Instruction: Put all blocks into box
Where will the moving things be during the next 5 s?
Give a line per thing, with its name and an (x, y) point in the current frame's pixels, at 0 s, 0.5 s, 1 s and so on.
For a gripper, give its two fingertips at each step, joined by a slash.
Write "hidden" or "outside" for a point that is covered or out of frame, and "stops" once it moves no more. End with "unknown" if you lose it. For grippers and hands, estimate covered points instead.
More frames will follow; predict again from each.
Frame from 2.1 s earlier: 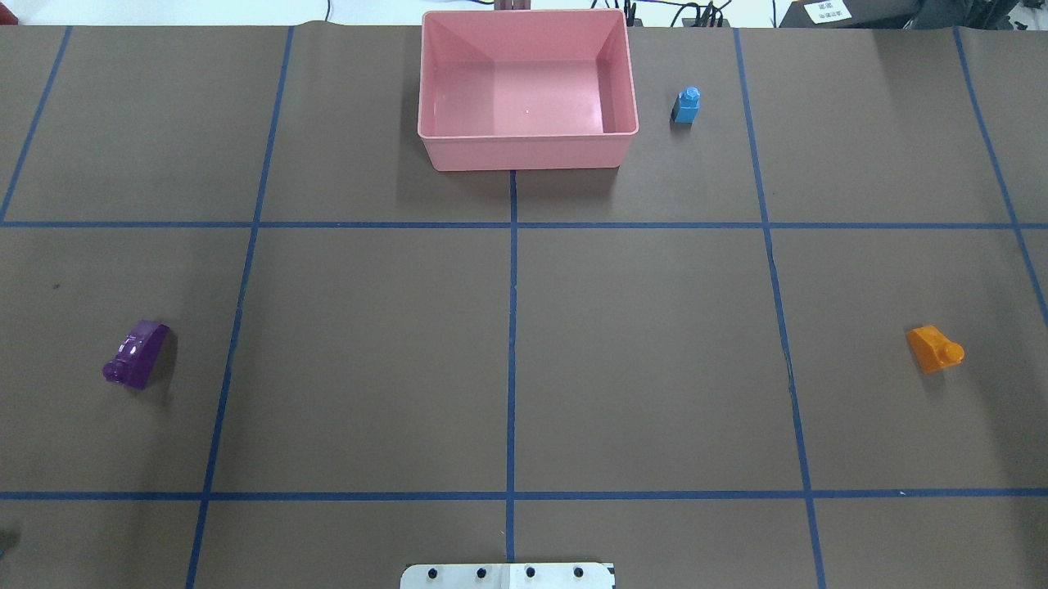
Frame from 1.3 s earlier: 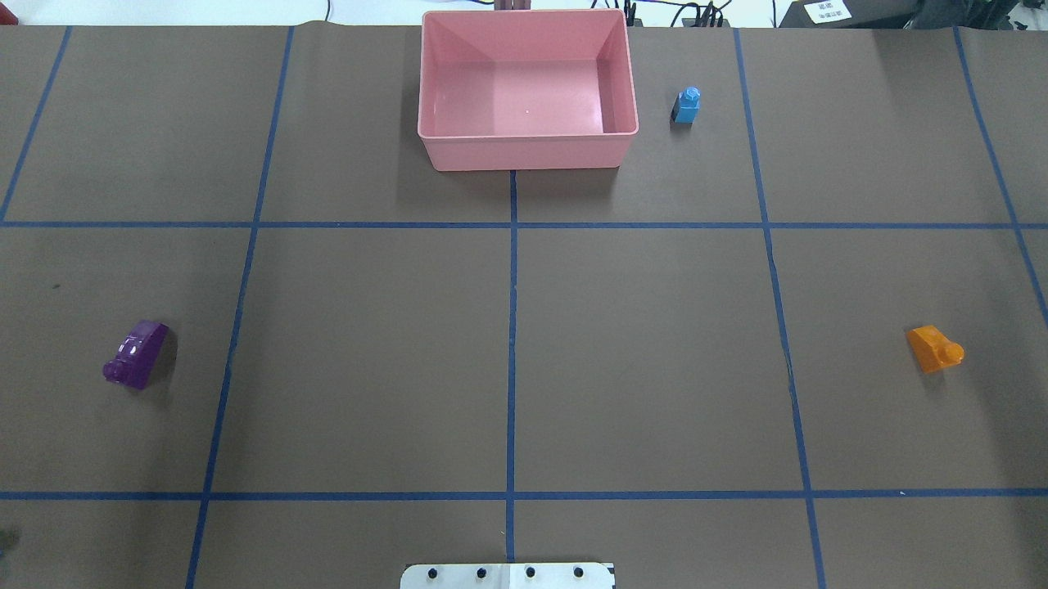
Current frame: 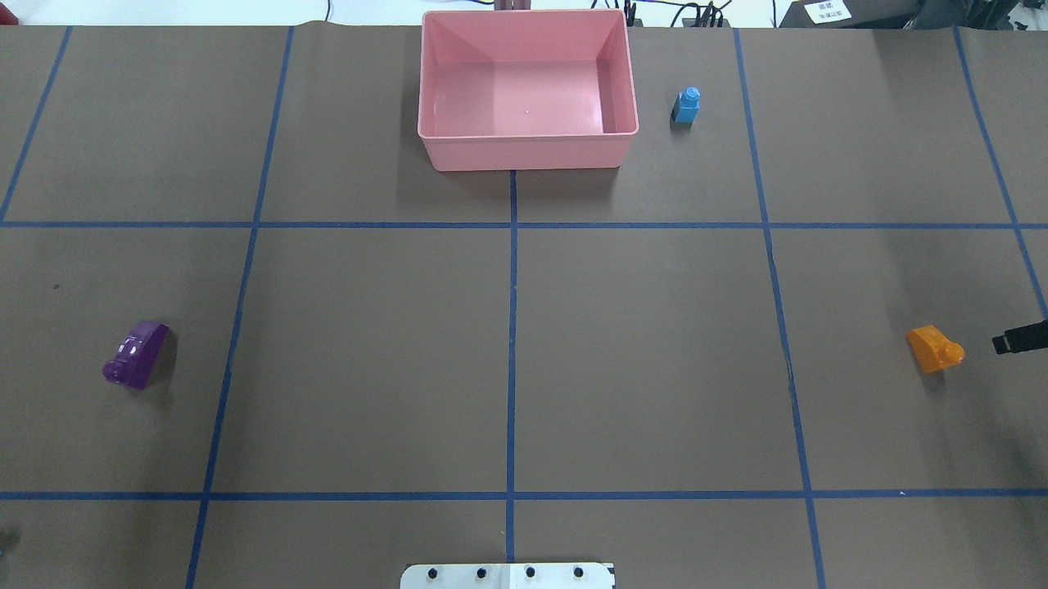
orange block: (933, 349) (933, 348) (931, 347) (923, 345) (889, 273) (816, 176) (704, 98) (605, 56) (602, 71) (609, 84) (603, 103)
robot's right gripper: (988, 350)/outside (923, 362)/(978, 349) (919, 367)/(967, 356) (924, 360)/(945, 355) (888, 294)/(908, 290) (809, 179)/(830, 177) (663, 77)/(686, 78) (587, 64)/(610, 64) (587, 83)/(608, 82) (601, 86)/(623, 85) (582, 81)/(639, 79)

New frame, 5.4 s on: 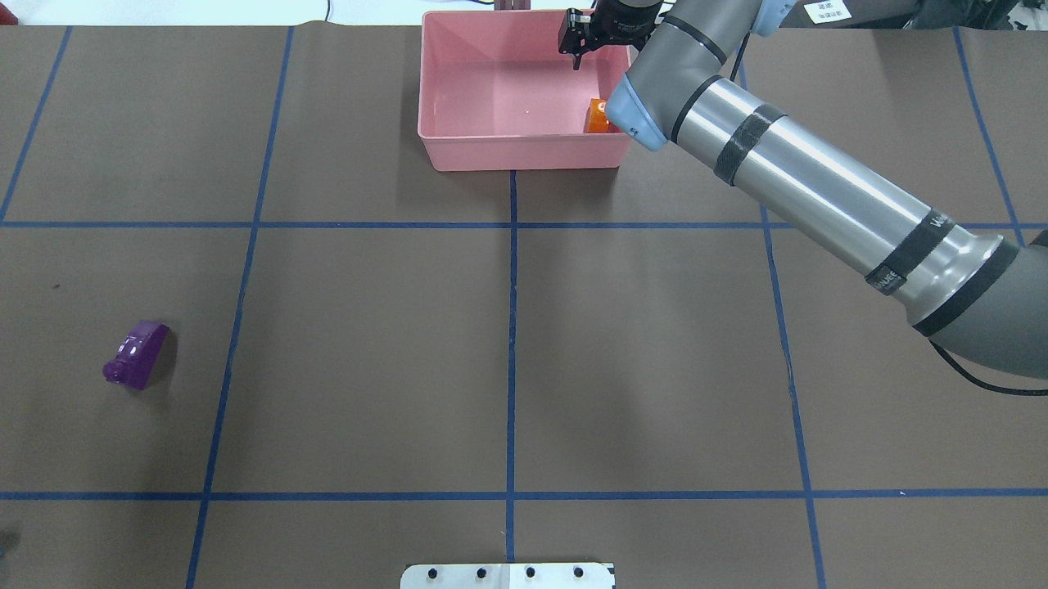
purple block: (138, 355) (138, 355) (138, 355) (138, 355) (136, 355) (132, 353) (142, 344) (152, 333) (251, 241) (350, 149) (444, 62)
robot's left gripper: outside outside (8, 261)/(57, 275) (90, 313)/(144, 324) (99, 341)/(150, 353) (117, 353)/(137, 358) (123, 347)/(143, 352) (189, 294)/(209, 296) (306, 197)/(329, 196) (407, 119)/(430, 116) (432, 56)/(454, 54)
robot's right gripper: (581, 65)/(639, 65) (613, 72)/(676, 75) (731, 130)/(795, 128) (860, 231)/(923, 219) (899, 272)/(958, 258) (899, 272)/(957, 259) (896, 270)/(955, 257) (887, 262)/(944, 249) (874, 251)/(931, 238) stops

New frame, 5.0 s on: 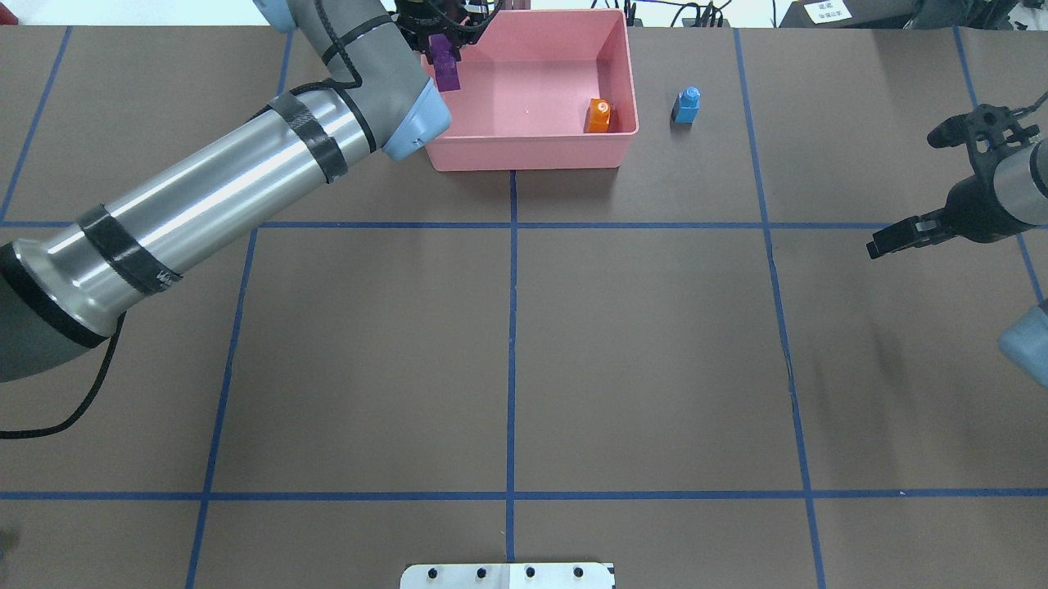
purple block: (444, 62) (449, 70) (458, 103) stops
small blue block: (686, 105) (686, 105) (686, 105) (686, 105) (686, 105) (686, 105) (686, 105) (690, 85) (694, 62) (657, 11) (601, 34)
robot's left gripper: (432, 58)/(455, 55) (436, 58)/(461, 57) (424, 76)/(483, 75) (352, 125)/(411, 130) (229, 195)/(287, 212) (214, 205)/(272, 222) stops
robot's right gripper: (873, 250)/(930, 237) (872, 250)/(929, 237) (860, 241)/(917, 227) (800, 190)/(854, 179) (739, 128)/(795, 122) (687, 97)/(741, 98) (665, 103)/(716, 107) (673, 111)/(704, 115) (685, 74)/(704, 77) (646, 7)/(666, 14) (589, 43)/(611, 49)

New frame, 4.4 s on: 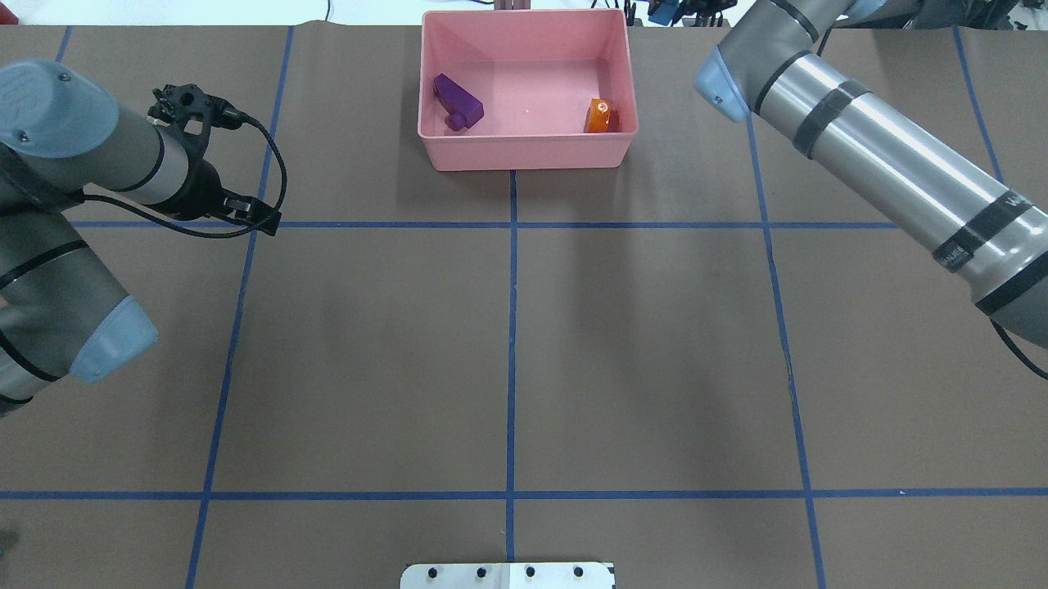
small blue block: (665, 8) (605, 31) (605, 55) (609, 79) (614, 102) (593, 133) stops
robot's left gripper: (214, 210)/(273, 227) (215, 210)/(273, 227) (217, 210)/(277, 225) (218, 210)/(278, 225) (219, 212)/(279, 226) (220, 213)/(279, 227) (205, 220)/(264, 236) (106, 271)/(166, 296) outside/(45, 375) outside outside/(17, 530)
robot's right gripper: (656, 13)/(677, 19) (590, 35)/(612, 41) (601, 92)/(623, 95) (597, 111)/(619, 113) (603, 108)/(625, 109) (598, 108)/(637, 108) (598, 99)/(659, 100) (685, 125)/(750, 121) (844, 204)/(913, 192) (1023, 321)/outside outside

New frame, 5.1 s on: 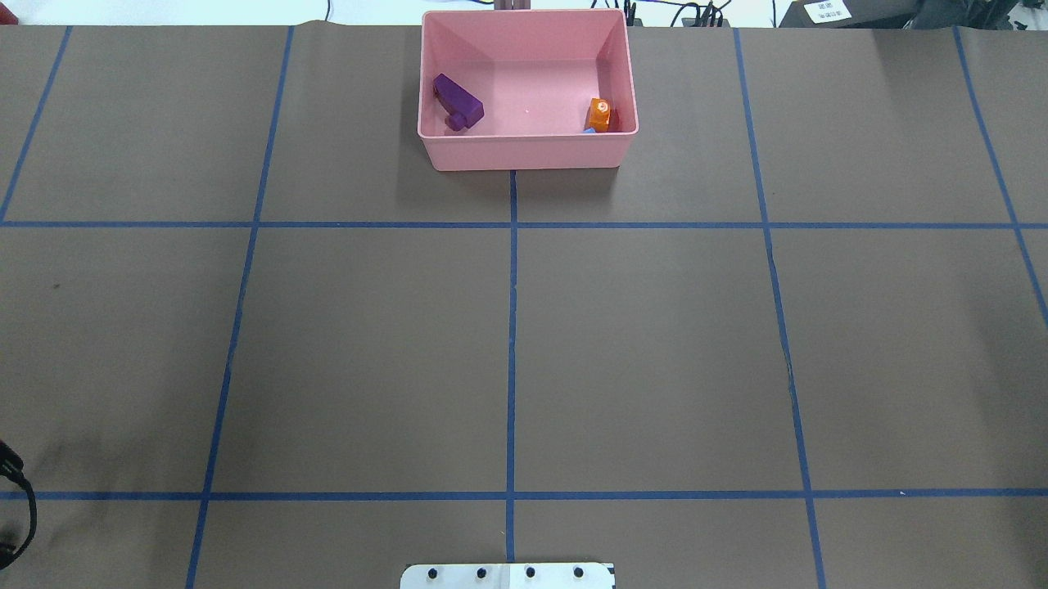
long blue block: hidden hidden hidden hidden (0, 542) (73, 486) (177, 416) (254, 350) (330, 284) (395, 208) (454, 128)
robot's left gripper: outside/(9, 547) outside outside outside outside (76, 466)/(97, 478) (176, 398)/(197, 405) (266, 328)/(290, 334) (327, 266)/(353, 270) (395, 177)/(422, 178) (457, 90)/(482, 87)

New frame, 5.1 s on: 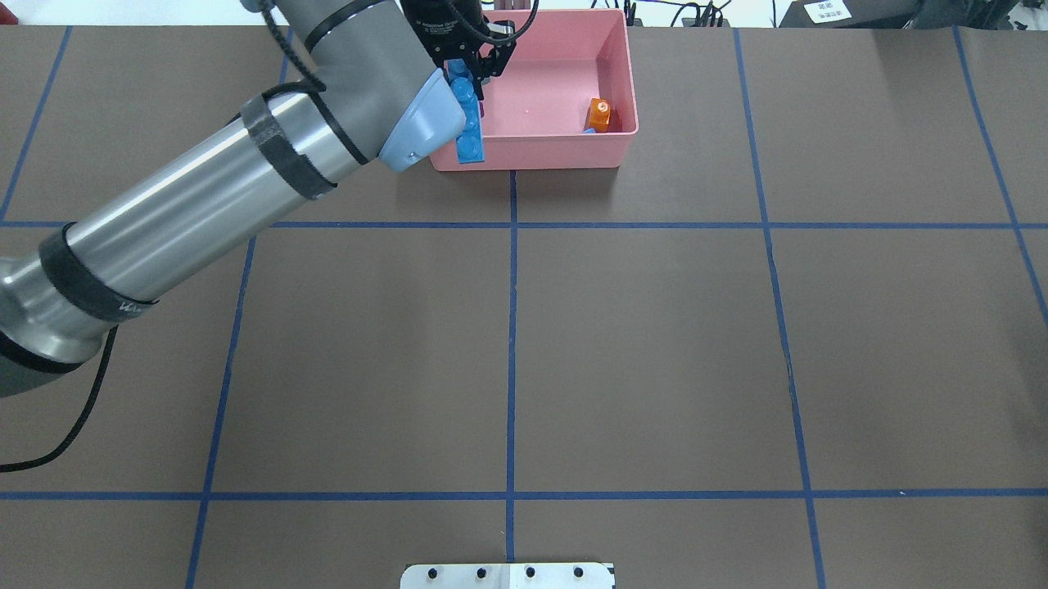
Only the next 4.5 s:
long blue block: (467, 111) (507, 67) (500, 82) (499, 108) stops
robot's left gripper: (467, 77)/(493, 74) (489, 56)/(512, 50) (480, 58)/(502, 52) (471, 60)/(526, 45) (473, 72)/(534, 61) (391, 111)/(457, 116) (206, 152)/(268, 175) (61, 154)/(117, 191) (22, 158)/(77, 198) (21, 159)/(76, 198)

